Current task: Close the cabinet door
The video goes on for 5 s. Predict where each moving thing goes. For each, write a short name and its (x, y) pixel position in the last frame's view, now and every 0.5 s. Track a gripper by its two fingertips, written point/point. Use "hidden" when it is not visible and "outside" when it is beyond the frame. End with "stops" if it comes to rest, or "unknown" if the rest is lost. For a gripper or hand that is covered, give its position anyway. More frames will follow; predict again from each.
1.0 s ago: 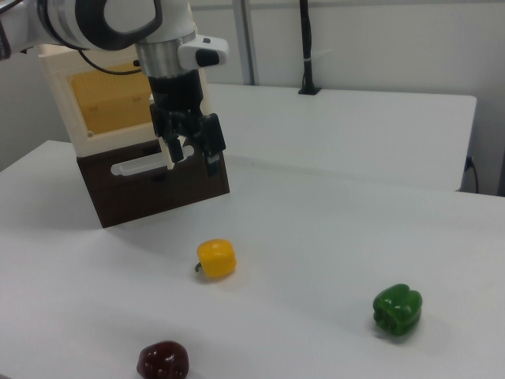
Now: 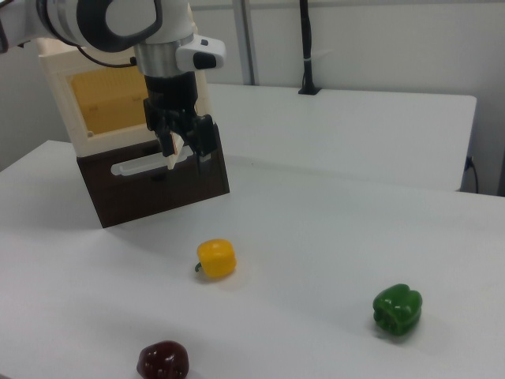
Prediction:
cream cabinet door with orange handle: (177, 109) (177, 109) (177, 109) (177, 109) (177, 109) (177, 109) (163, 106) (150, 104) (139, 101) (137, 98) (134, 95)
gripper: (204, 172)/(172, 156) (200, 175)/(175, 163) (190, 170)/(188, 170) (201, 162)/(200, 162) (198, 135)/(197, 135) (195, 122)/(195, 123) (175, 121)/(175, 121) (145, 117)/(144, 117) (122, 116)/(121, 116) stops

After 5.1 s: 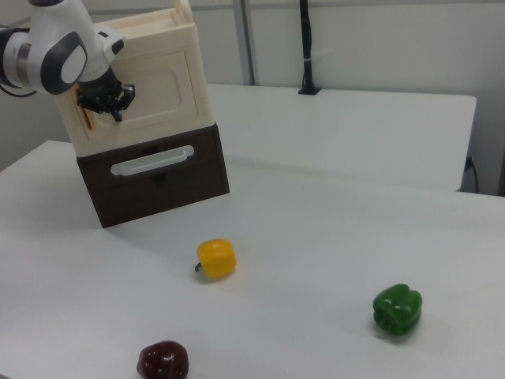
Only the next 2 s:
gripper: (120, 119)/(120, 119) (122, 146)/(122, 146) (139, 173)/(137, 173) (187, 181)/(166, 175) (205, 179)/(174, 168)

